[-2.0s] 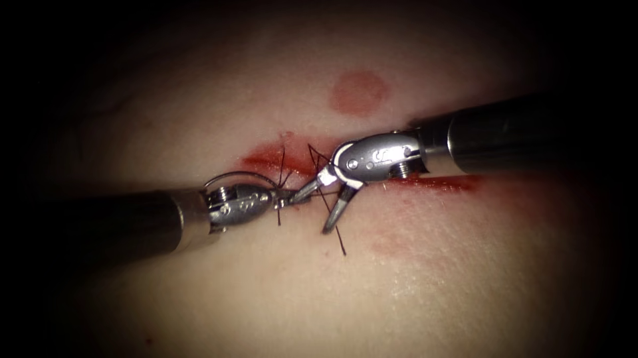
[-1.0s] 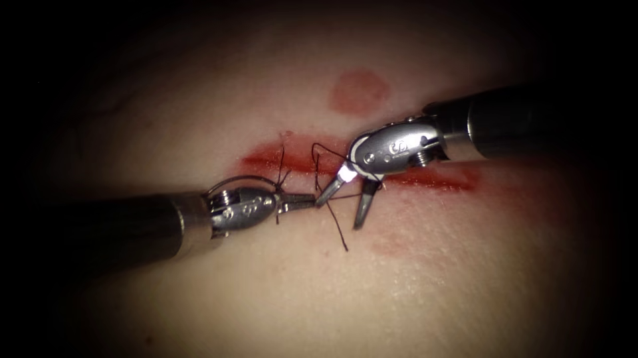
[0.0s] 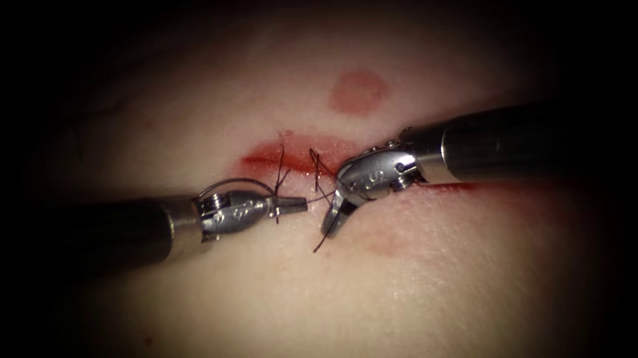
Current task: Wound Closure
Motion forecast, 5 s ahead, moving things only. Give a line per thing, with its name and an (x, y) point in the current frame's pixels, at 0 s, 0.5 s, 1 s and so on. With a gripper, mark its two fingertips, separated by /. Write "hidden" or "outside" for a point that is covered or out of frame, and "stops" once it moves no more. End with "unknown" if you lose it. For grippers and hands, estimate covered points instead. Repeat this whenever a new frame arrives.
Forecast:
curved suture needle: (239, 186) (225, 194) (213, 229) (197, 250) (170, 293) (154, 330) (162, 330) (175, 316) (189, 302) (205, 293) (209, 259)
black suture thread: (327, 185) (322, 175) (316, 182) (310, 187) (294, 201) (284, 213) (289, 210) (296, 203) (303, 197) (307, 194) (315, 182)
short black thread end: (326, 226) (324, 190) (322, 160) (323, 130) (323, 116) (322, 118) (328, 110) (337, 107) (347, 104) (348, 103) (357, 112)
left gripper: (306, 201)/(307, 208) (291, 211)/(292, 218) (281, 252)/(282, 259) (265, 279)/(266, 286) (233, 317)/(234, 324) (217, 348)/(218, 355) (228, 350)/(229, 354) (243, 338)/(244, 344) (258, 327)/(259, 334) (278, 319)/(279, 328) (283, 285)/(284, 294)
right gripper: (324, 233)/(330, 238) (322, 188)/(328, 193) (317, 157)/(322, 163) (317, 125)/(320, 131) (316, 109)/(318, 116) (316, 111)/(318, 118) (330, 94)/(331, 105) (368, 59)/(365, 83) (406, 25)/(398, 60) (310, 115)/(303, 164) (267, 175)/(259, 218)

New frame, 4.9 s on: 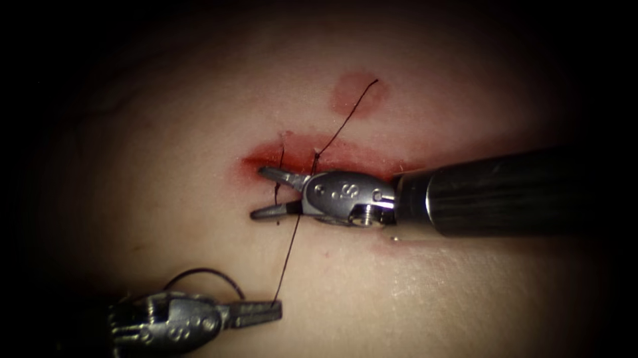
curved suture needle: (205, 278) (217, 207) (237, 161) (251, 144) (253, 160) (248, 140) (254, 139) (256, 151) (252, 156) (264, 165) (266, 170)
black suture thread: (309, 186) (331, 172) (337, 167) (343, 165) (347, 167) (344, 166) (337, 165) (338, 164) (339, 162) (348, 159) (343, 154)
short black thread end: (353, 109) (368, 120) (366, 114) (366, 111) (367, 112) (367, 113) (368, 115) (368, 117) (363, 112) (370, 117) (358, 110)
left gripper: (280, 306)/(281, 315) (291, 228)/(291, 237) (312, 177)/(312, 185) (326, 158)/(325, 166) (326, 178)/(325, 185) (321, 154)/(320, 161) (319, 153)/(319, 160) (319, 172)/(318, 178) (317, 182)/(317, 188) (327, 187)/(327, 194) (329, 191)/(328, 199)
right gripper: (259, 170)/(251, 215) (288, 190)/(280, 228) (301, 187)/(290, 227) (312, 173)/(298, 212) (317, 152)/(300, 186) (303, 167)/(285, 207) (293, 173)/(278, 214) (305, 159)/(288, 199) (319, 139)/(293, 174) (359, 131)/(329, 155) (360, 116)/(330, 133)

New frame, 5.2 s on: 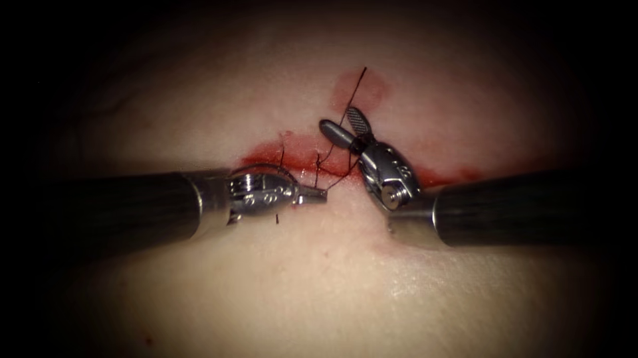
curved suture needle: (264, 171) (260, 174) (256, 173) (248, 163) (230, 109) (252, 46) (264, 29) hidden (252, 10) (227, 31) (210, 43)
black suture thread: (337, 151) (332, 152) (331, 153) (327, 155) (318, 157) (320, 144) (317, 147) (319, 134) (334, 113) (332, 116) (324, 114)
short black thread end: (348, 104) (335, 104) (328, 109) (316, 120) (314, 161) (305, 191) (291, 220) (293, 214) (293, 156) (297, 162) (293, 164)
left gripper: (327, 193)/(326, 201) (323, 197)/(322, 204) (320, 194)/(320, 202) (312, 184)/(312, 191) (291, 123)/(291, 130) (309, 57)/(309, 63) (317, 41)/(316, 47) outside outside (290, 36)/(290, 43) (271, 29)/(272, 47)
right gripper: (351, 108)/(321, 123) (338, 104)/(311, 119) (331, 106)/(306, 123) (323, 123)/(319, 128) (324, 169)/(320, 175) (311, 198)/(307, 204) (300, 230)/(297, 237) (305, 246)/(302, 252) (313, 259)/(309, 270) (334, 242)/(321, 275) (356, 227)/(340, 267)

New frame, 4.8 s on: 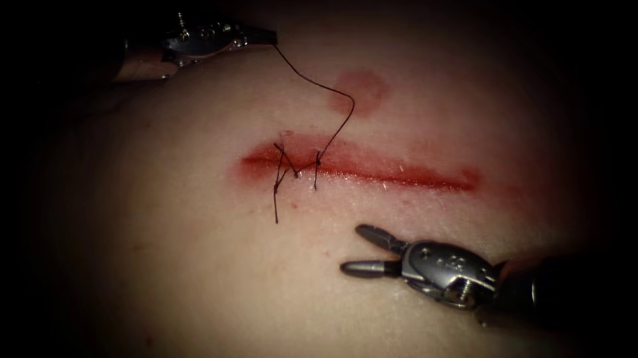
curved suture needle: (209, 34) (212, 58) (246, 74) (254, 77) stops
black suture thread: (323, 114) (325, 114) (339, 117) stops
left gripper: (276, 35)/(276, 42) (263, 20)/(267, 56) (239, 64)/(244, 113) (273, 140)/(273, 172) (295, 151)/(294, 175) (294, 144)/(293, 168) (284, 140)/(285, 168) (272, 145)/(273, 174) (253, 148)/(253, 174) (257, 155)/(258, 175) (268, 155)/(269, 172)
right gripper: (357, 229)/(341, 267) (355, 225)/(339, 265) (354, 225)/(338, 264) (348, 229)/(333, 268) (346, 231)/(331, 270) (340, 233)/(324, 272) (333, 234)/(317, 273) (334, 238)/(318, 277) (331, 241)/(316, 280) stops

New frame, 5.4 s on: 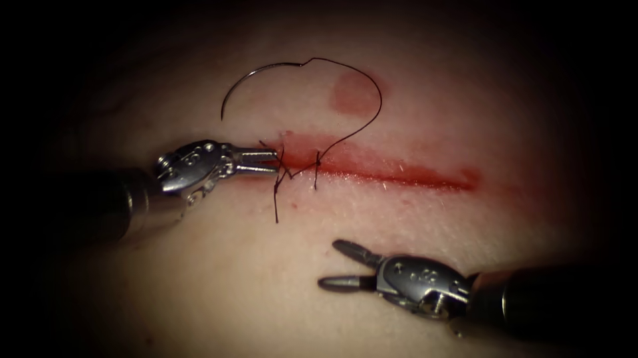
short black thread end: (284, 165) (286, 167) (289, 170) (290, 173) (290, 170) (289, 163) (289, 156) stops
left gripper: (277, 156)/(278, 169) (283, 151)/(284, 173) (289, 146)/(291, 177) (289, 157)/(289, 173) (289, 159)/(289, 166) (291, 151)/(291, 159) (293, 144)/(293, 152) (291, 146)/(290, 153) (292, 149)/(291, 156) (296, 147)/(295, 154) (297, 147)/(296, 155)
right gripper: (333, 244)/(319, 283) (333, 242)/(319, 282) (332, 241)/(318, 281) (332, 241)/(318, 280) (328, 221)/(313, 260) (320, 187)/(304, 226) (313, 154)/(295, 192) (290, 132)/(271, 171) (273, 129)/(255, 168) (270, 128)/(252, 167) (264, 140)/(258, 155)

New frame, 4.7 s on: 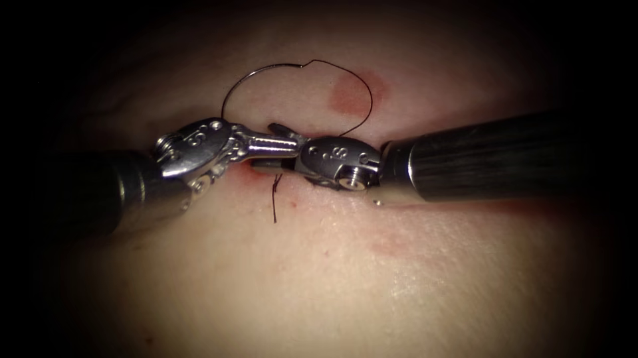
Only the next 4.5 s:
short black thread end: (289, 151) (279, 157) (226, 157) (179, 226) (161, 261) (155, 220) stops
left gripper: (297, 145)/(296, 153) (286, 147)/(285, 155) (229, 144)/(228, 152) (179, 223)/(177, 230) (164, 223)/(161, 256) (150, 173)/(149, 213) (173, 160)/(174, 192) (307, 107)/(310, 137) (362, 109)/(369, 134) (394, 107)/(401, 130)
right gripper: (269, 126)/(251, 165) (268, 149)/(263, 161) (296, 167)/(280, 204) (332, 195)/(314, 240) (336, 202)/(318, 248) (337, 204)/(319, 252) (343, 206)/(325, 255) (349, 207)/(331, 255) (374, 218)/(356, 264) (391, 225)/(373, 270)

